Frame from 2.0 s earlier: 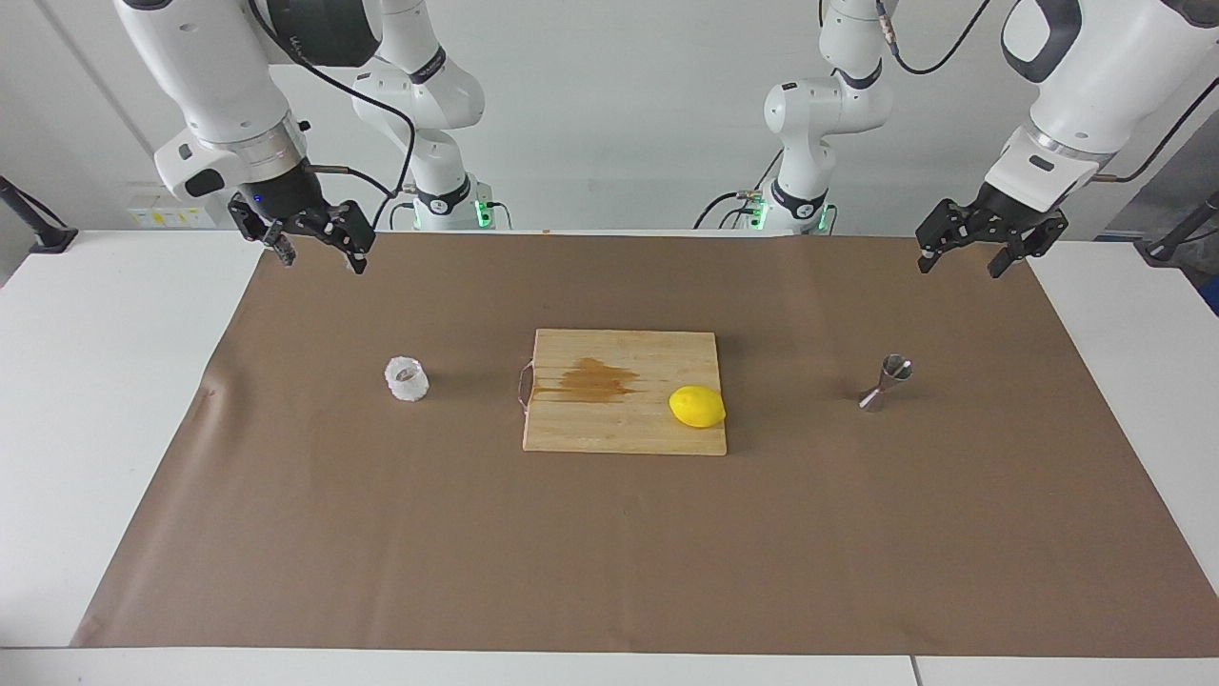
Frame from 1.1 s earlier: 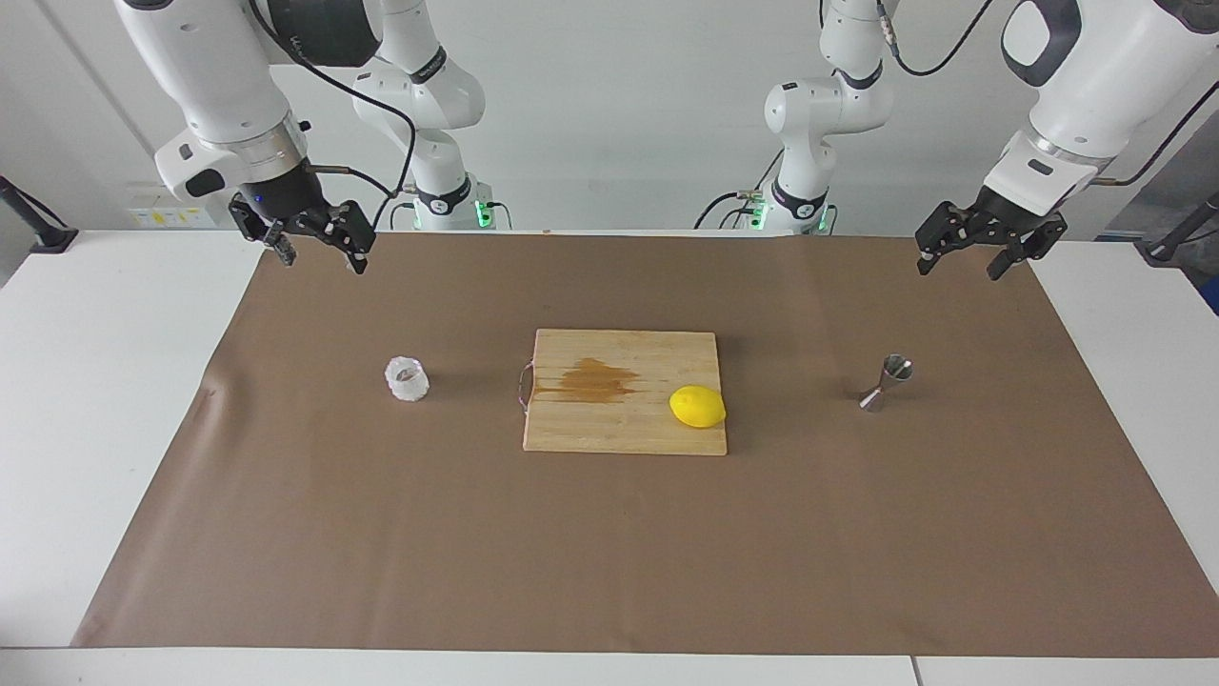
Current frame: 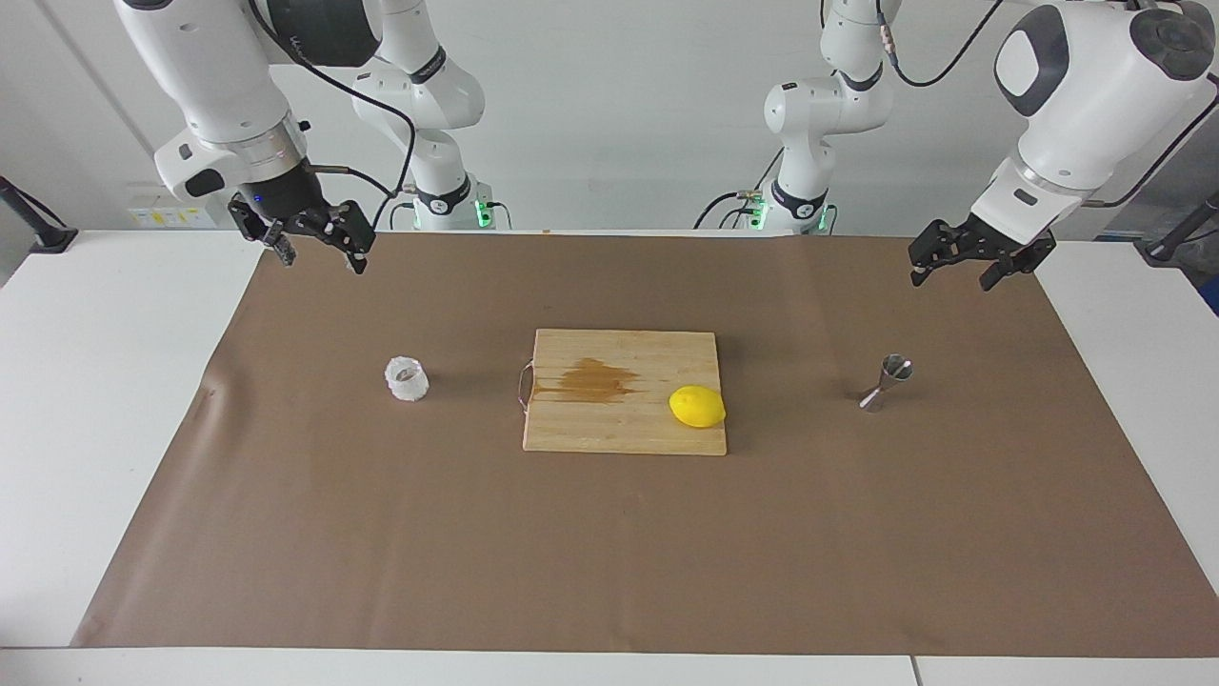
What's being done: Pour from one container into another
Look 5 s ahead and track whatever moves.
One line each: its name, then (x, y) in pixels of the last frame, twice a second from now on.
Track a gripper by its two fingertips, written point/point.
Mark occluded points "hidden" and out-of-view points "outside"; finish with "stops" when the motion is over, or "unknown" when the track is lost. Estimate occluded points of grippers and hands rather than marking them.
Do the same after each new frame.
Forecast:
robot's left gripper: (920, 282)/(983, 285) (927, 296)/(984, 289) (949, 329)/(988, 312) (964, 362)/(973, 330) (966, 387)/(956, 347) (948, 400)/(932, 359) (941, 403)/(921, 361) (941, 400)/(918, 358) (925, 405)/(902, 363) (913, 397)/(890, 355) (904, 389)/(881, 347)

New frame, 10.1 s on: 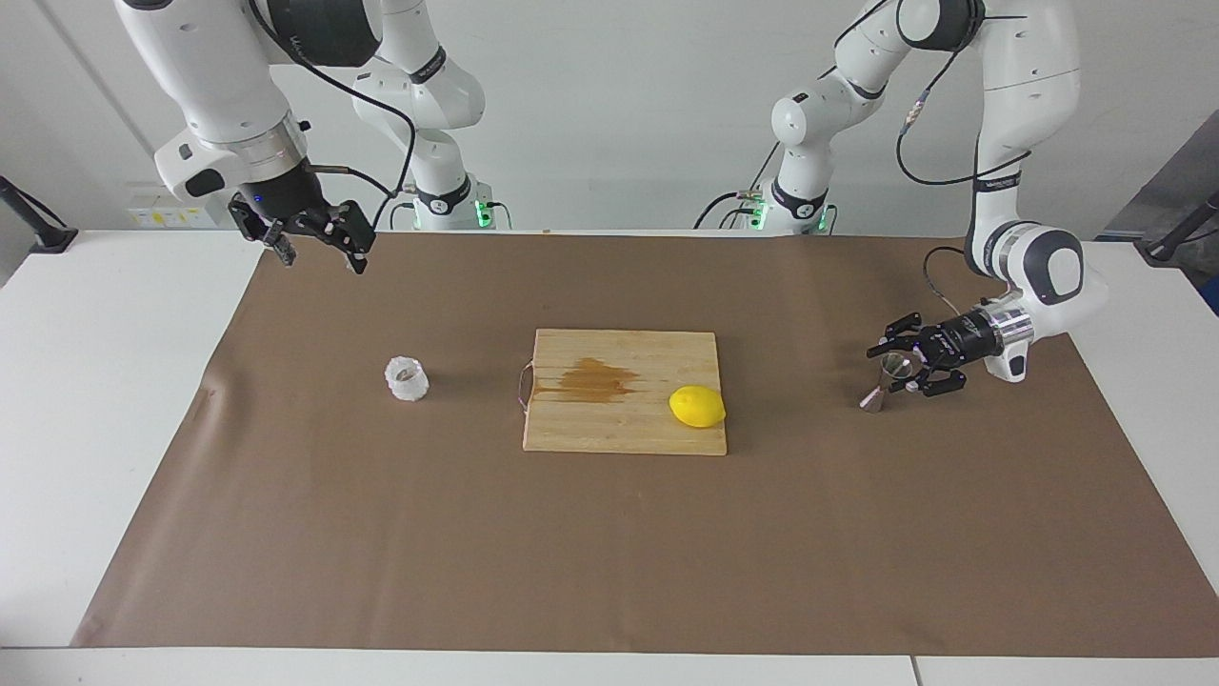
metal jigger: (884, 383) (882, 381) (887, 379) (896, 374) (905, 366) (898, 354) (832, 336) (721, 315) (651, 318) (623, 337) (616, 341)
robot's left gripper: (891, 389)/(871, 359) (888, 387)/(872, 363) (884, 383)/(875, 369) (884, 383)/(875, 369) (888, 379)/(885, 375) (871, 359)/(868, 355) (814, 334)/(812, 330) (713, 324)/(710, 320) (616, 329)/(613, 325) (599, 351)/(596, 347) (590, 357)/(584, 348)

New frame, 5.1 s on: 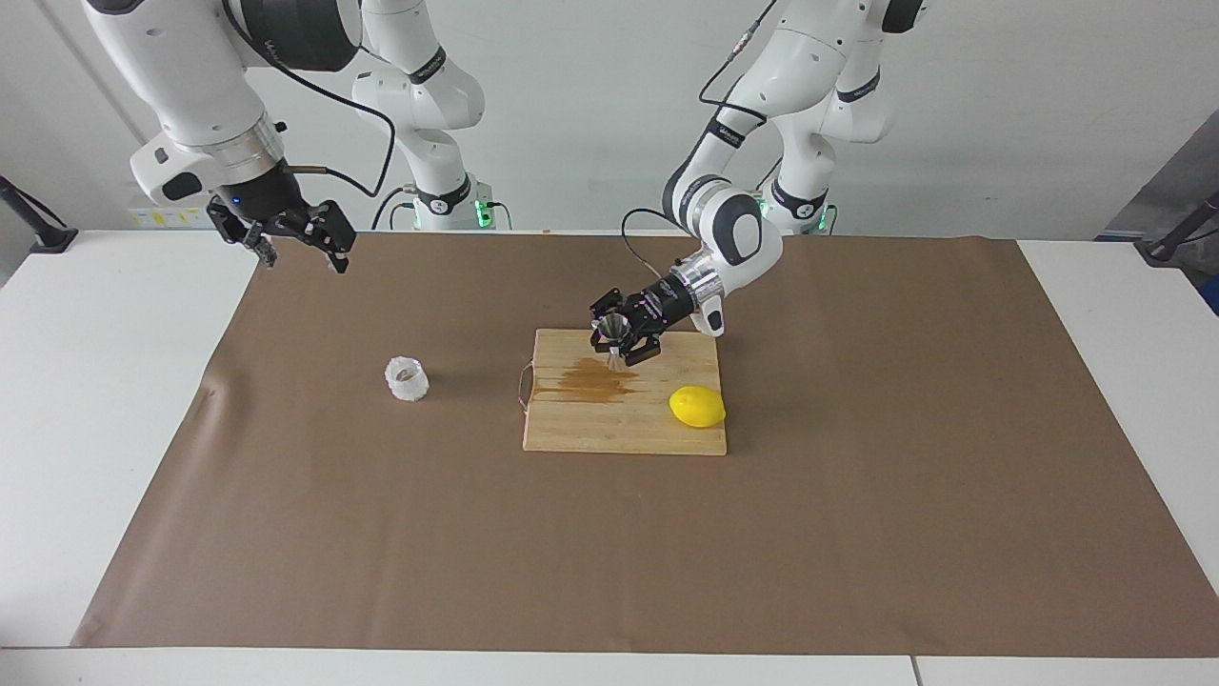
robot's left gripper: (590, 358)/(584, 349) (592, 365)/(582, 351) (598, 373)/(582, 351) (616, 382)/(587, 344) (641, 387)/(608, 353) (643, 382)/(611, 348) (645, 381)/(614, 348) (654, 385)/(622, 353) (680, 382)/(646, 351) (686, 374)/(654, 342) (690, 355)/(667, 318)
robot's right gripper: (271, 263)/(339, 265) (276, 273)/(347, 262) (287, 281)/(352, 256) (318, 309)/(365, 268) (350, 341)/(380, 295) (369, 372)/(389, 328) (380, 389)/(397, 347) (389, 399)/(405, 358) (392, 402)/(408, 360) (399, 402)/(414, 361) (407, 396)/(416, 373)

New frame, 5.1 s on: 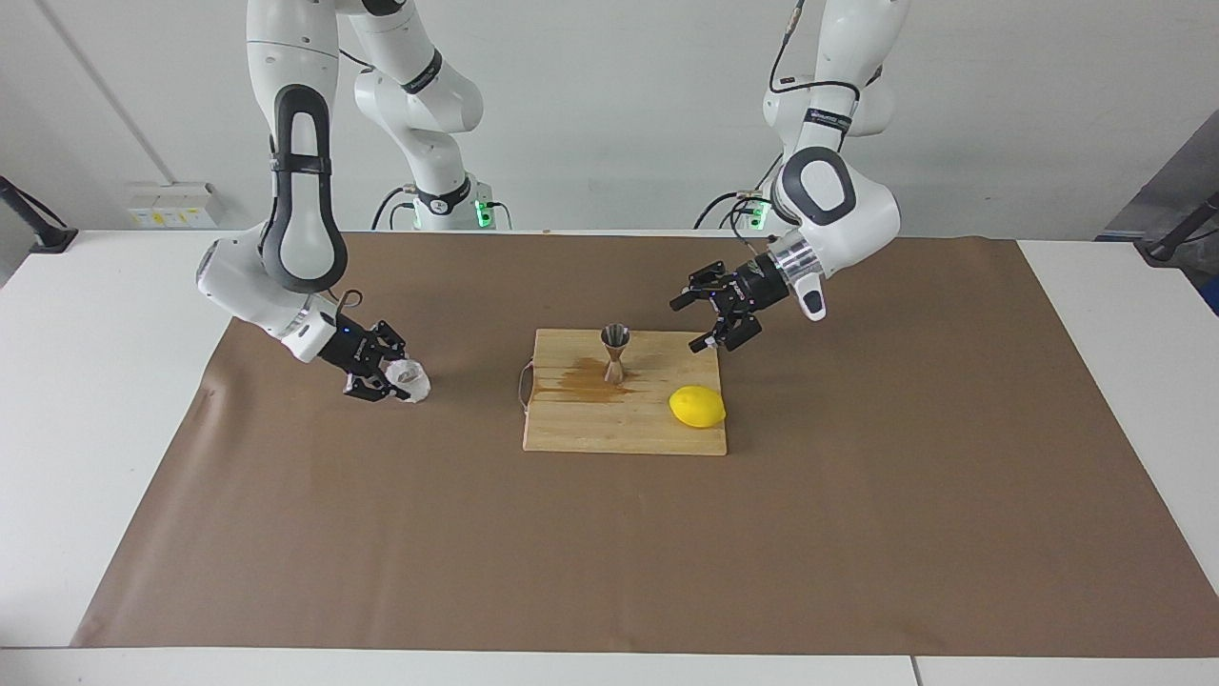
small clear cup: (408, 379) (412, 381) (431, 378) (487, 366) (519, 358) (552, 342) (566, 328) (578, 340) (583, 332) (587, 326) (589, 324)
robot's left gripper: (691, 351)/(670, 314) (731, 341)/(724, 303) (774, 334)/(783, 301) (805, 311)/(839, 292) (847, 318)/(903, 312) (867, 314)/(930, 315) (880, 315)/(944, 316) (925, 290)/(989, 287) (914, 296)/(978, 297) stops
robot's right gripper: (409, 396)/(417, 373) (416, 397)/(425, 373) (444, 390)/(454, 365) (485, 385)/(494, 359) (538, 369)/(543, 344) (556, 352)/(555, 327) (569, 352)/(567, 327) (584, 355)/(581, 330) (588, 345)/(582, 322) stops

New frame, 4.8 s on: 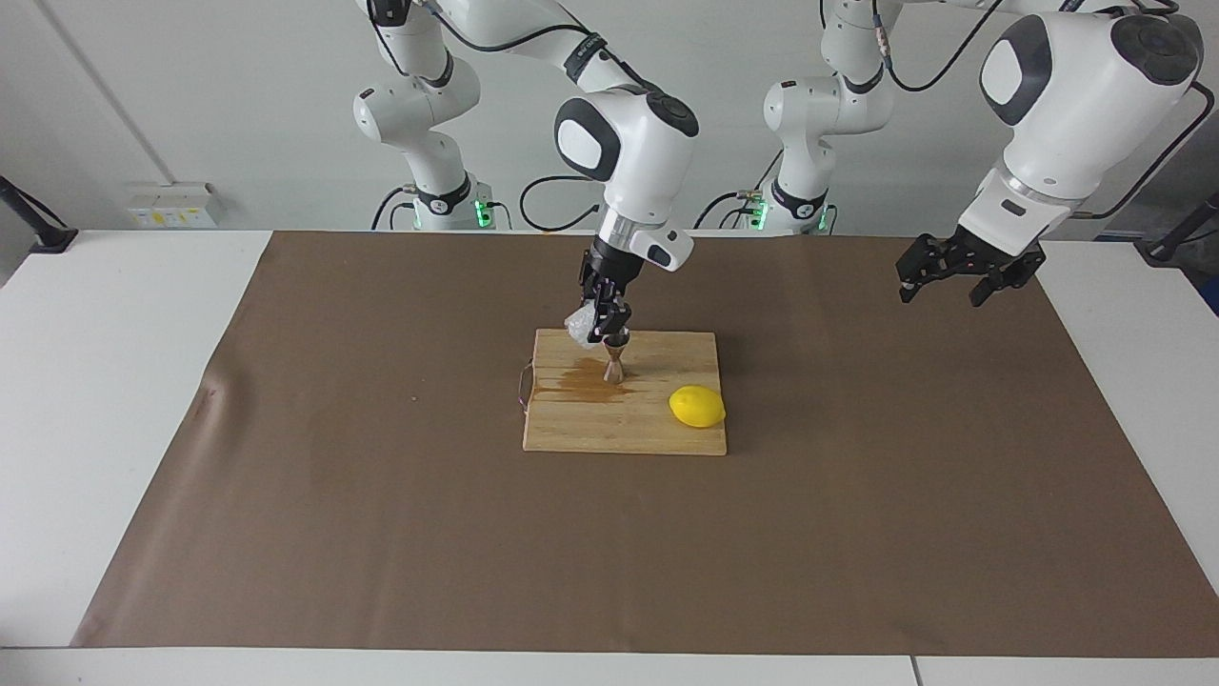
small clear cup: (589, 324) (590, 324) (595, 322) (595, 325) (592, 326) (588, 324) (578, 319) (552, 332) (514, 362) (461, 376) (422, 372)
robot's left gripper: (910, 298)/(975, 301) (912, 287)/(976, 289) (919, 277)/(984, 278) (919, 277)/(984, 278) (922, 277)/(987, 278) (922, 277)/(987, 278) (922, 278)/(987, 279) (922, 279)/(986, 280) (922, 279)/(986, 280) (924, 277)/(989, 280) (936, 268)/(1004, 269)
robot's right gripper: (592, 341)/(584, 319) (591, 341)/(582, 320) (593, 342)/(583, 322) (596, 341)/(584, 322) (593, 343)/(580, 324) (594, 339)/(582, 320) (589, 331)/(581, 311) (572, 338)/(568, 316) (515, 379)/(514, 354) (437, 396)/(440, 370) (416, 389)/(419, 365)

